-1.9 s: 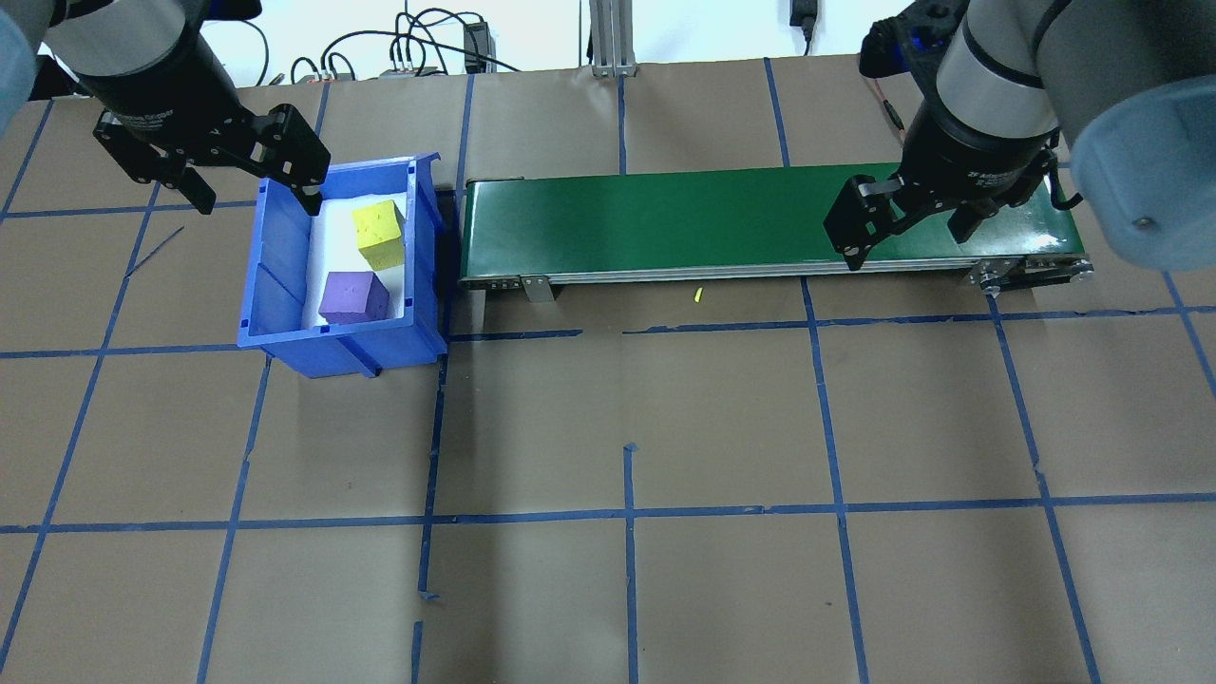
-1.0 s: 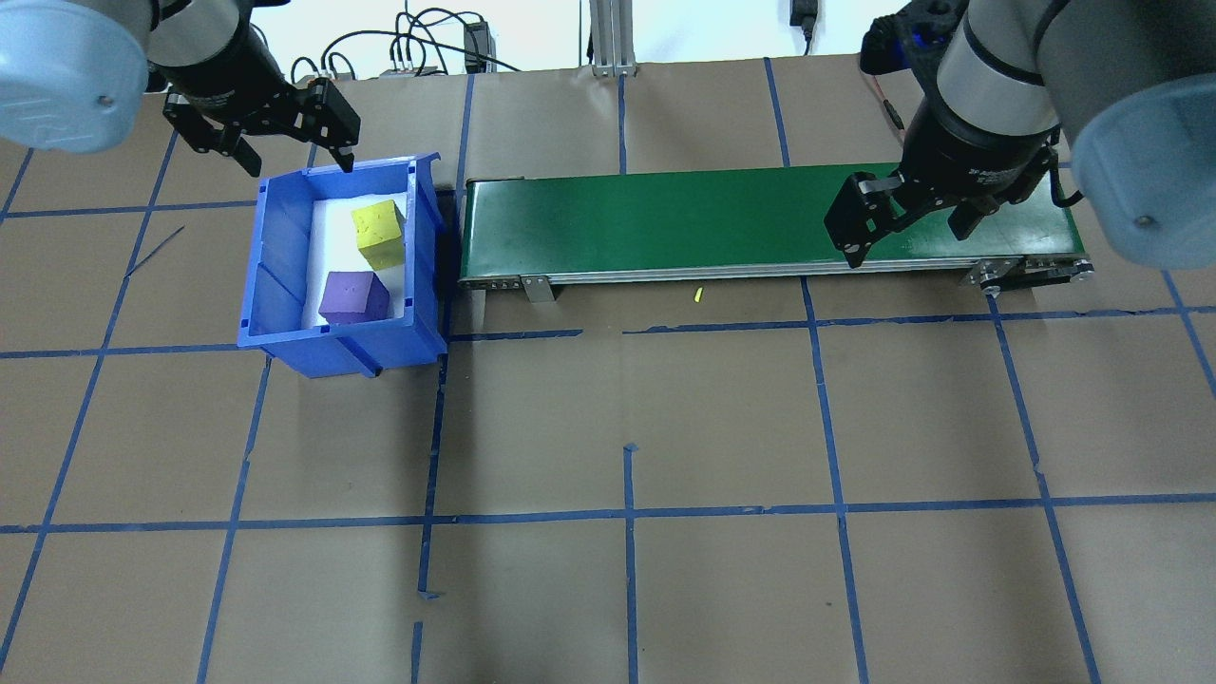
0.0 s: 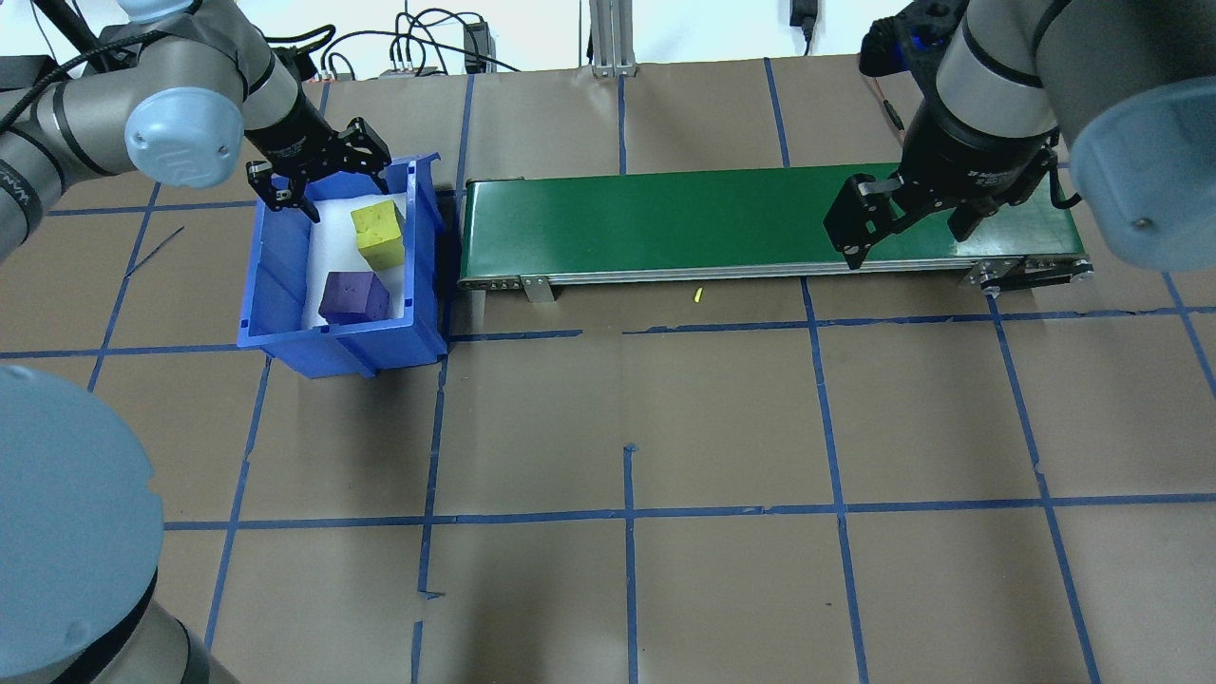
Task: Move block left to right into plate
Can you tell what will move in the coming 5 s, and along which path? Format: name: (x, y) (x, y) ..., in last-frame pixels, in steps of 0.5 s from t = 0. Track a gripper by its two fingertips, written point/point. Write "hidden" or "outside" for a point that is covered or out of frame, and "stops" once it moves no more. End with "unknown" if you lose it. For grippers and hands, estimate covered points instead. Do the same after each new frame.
yellow block: (378, 234) (378, 234) (375, 235) (353, 196) (360, 181) (432, 191) (481, 203) (508, 214) (515, 221) (536, 217) (550, 217)
robot's left gripper: (318, 215)/(382, 189) (343, 231)/(396, 200) (376, 239)/(388, 232) (354, 204)/(367, 196) (352, 182)/(366, 175) (430, 191)/(444, 188) (476, 201)/(492, 199) (493, 213)/(530, 210) (482, 220)/(547, 216) (472, 202)/(540, 197) (389, 177)/(462, 170)
robot's right gripper: (852, 257)/(950, 233) (853, 257)/(951, 232) (853, 257)/(951, 232) (853, 257)/(952, 233) (853, 257)/(952, 232) (854, 257)/(952, 232) (853, 257)/(952, 233) (853, 258)/(951, 234) (853, 262)/(951, 237) (862, 257)/(954, 235) (830, 185)/(910, 168)

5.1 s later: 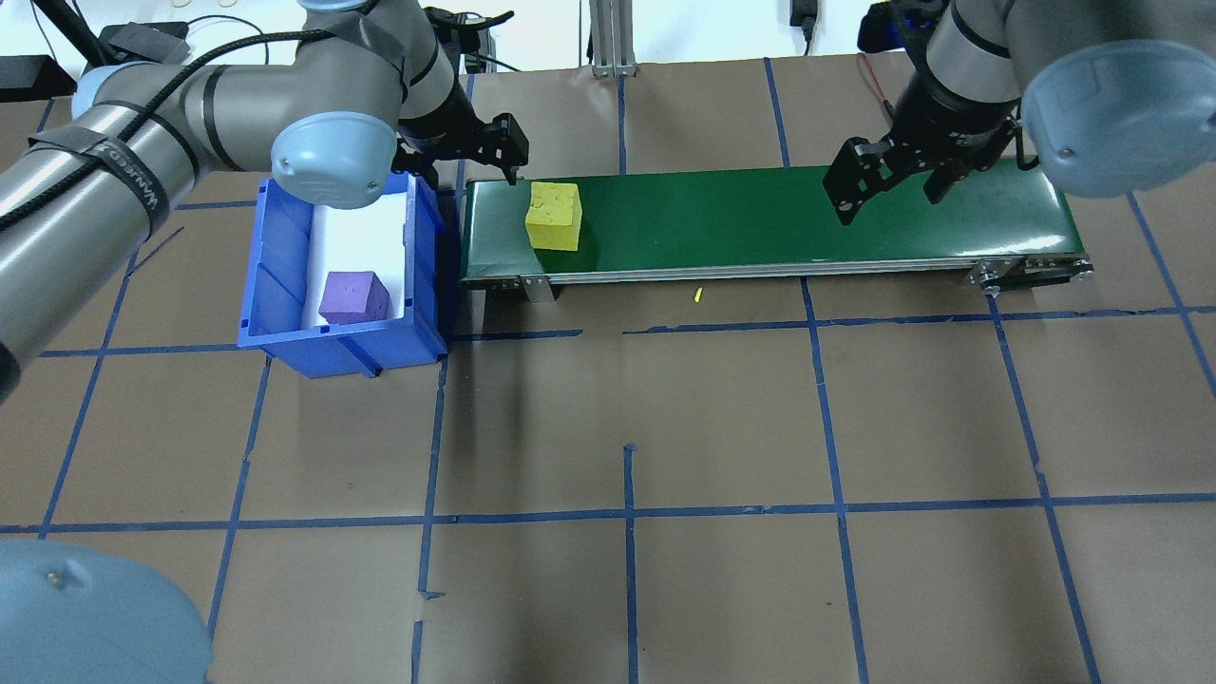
yellow block: (553, 217) (587, 215) (616, 213) (642, 213) (666, 211) (687, 211) (715, 213) (770, 209) (975, 182) hidden hidden
purple block: (353, 298) (353, 298) (353, 298) (355, 298) (318, 228) (346, 192) (392, 175) (449, 180) (500, 211) (509, 207) (532, 203)
robot's left gripper: (360, 180)/(434, 170) (308, 253)/(377, 244) (327, 291)/(386, 285) (352, 302)/(370, 301) (310, 231)/(332, 229) (330, 184)/(355, 179) (383, 177)/(411, 173) (440, 181)/(469, 177) (483, 208)/(519, 205) (478, 202)/(545, 196) (436, 176)/(512, 169)
robot's right gripper: (822, 172)/(902, 157) (760, 149)/(832, 152) (723, 146)/(793, 160) (698, 156)/(766, 175) (695, 169)/(763, 190) (688, 180)/(755, 199) (693, 198)/(751, 208) (744, 204)/(765, 203) (955, 185)/(976, 174) outside outside

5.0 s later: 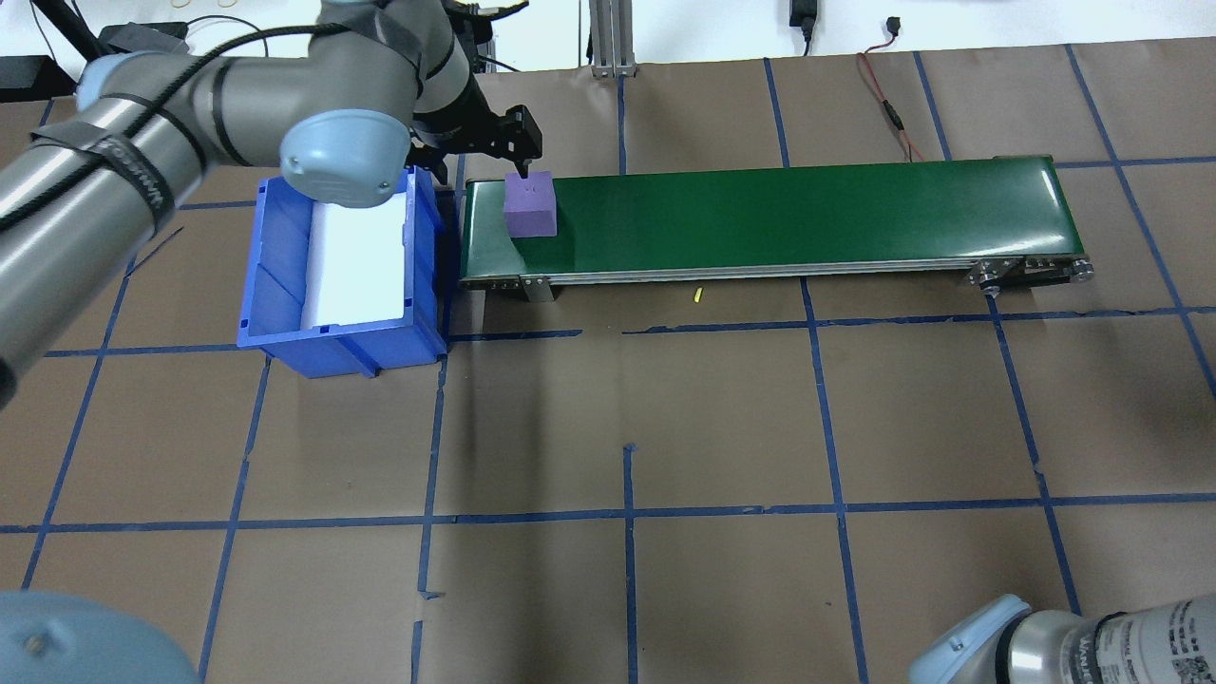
purple block: (530, 203) (554, 203) (567, 203) (605, 201) (631, 200) (657, 200) (683, 198) (710, 197) (735, 196) (762, 196) (786, 196)
robot's left gripper: (446, 178)/(520, 172) (296, 206)/(386, 199) (211, 246)/(314, 246) (229, 259)/(333, 257) (240, 240)/(341, 239) (254, 238)/(354, 236) stops
robot's right gripper: outside outside outside outside (996, 192)/(1066, 173) (1074, 226)/(1137, 192) outside outside outside outside outside

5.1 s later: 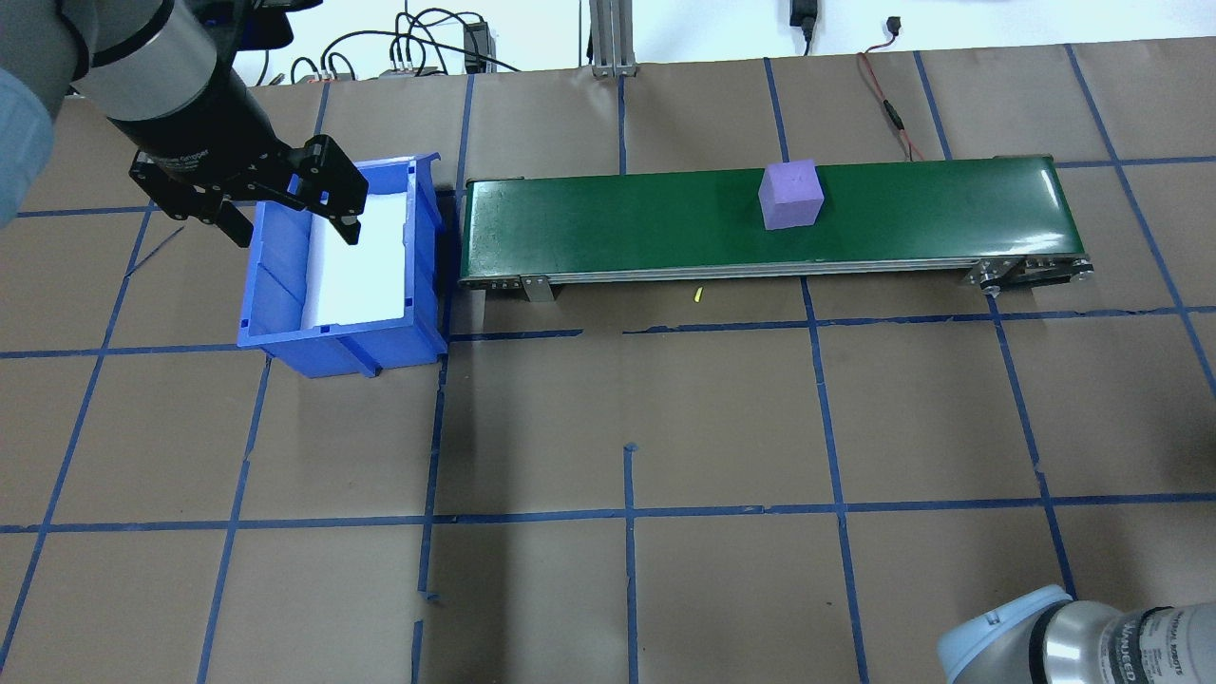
purple block: (790, 196) (817, 193) (842, 192) (869, 192) (894, 190) (921, 190) (945, 188) (972, 188) (1000, 186) (1019, 184) (1050, 184)
robot's right gripper: outside outside outside outside outside outside outside outside (1167, 260)/outside (1079, 181)/(1143, 189) (1035, 171)/(1091, 182)

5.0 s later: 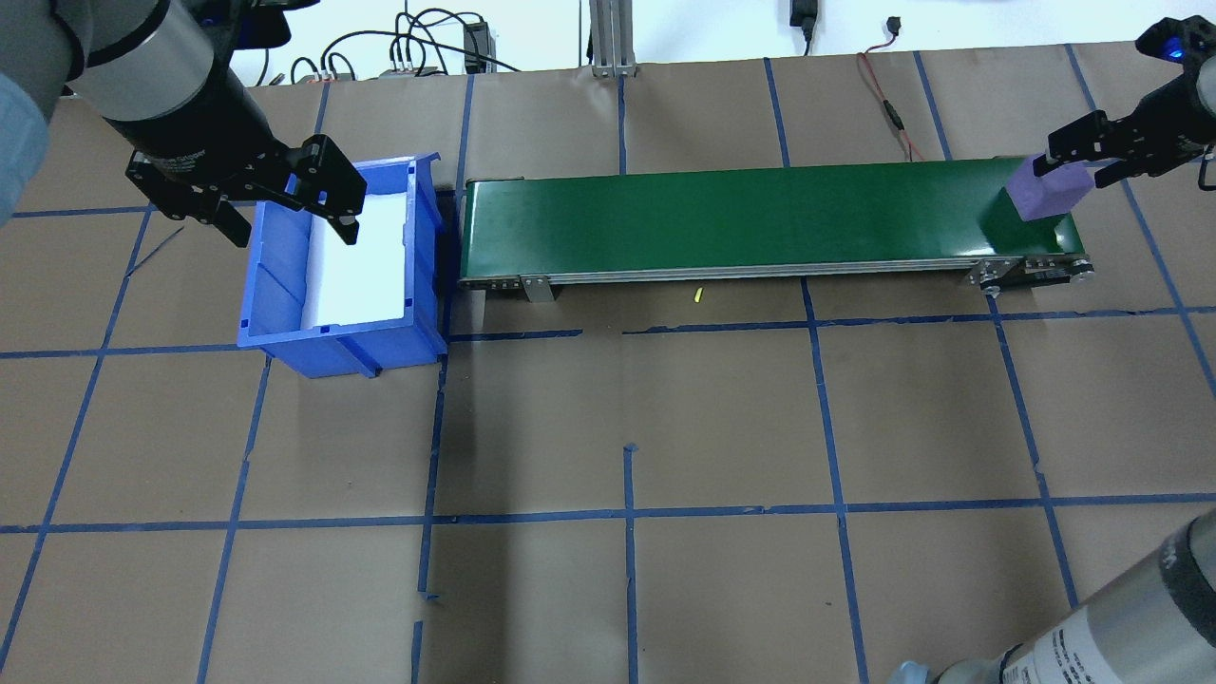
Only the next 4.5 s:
purple block: (1049, 184) (1059, 184) (1132, 197) hidden hidden hidden hidden hidden hidden hidden
robot's left gripper: (250, 237)/(351, 235) (250, 238)/(351, 236) (250, 237)/(350, 235) (239, 234)/(342, 231) (216, 239)/(322, 236) (207, 240)/(314, 239) stops
robot's right gripper: (1038, 170)/(1095, 182) (1043, 189)/(1048, 189) (1104, 199)/(1106, 199) outside outside outside outside outside (1103, 212)/(1205, 199) (906, 217)/(1012, 214)

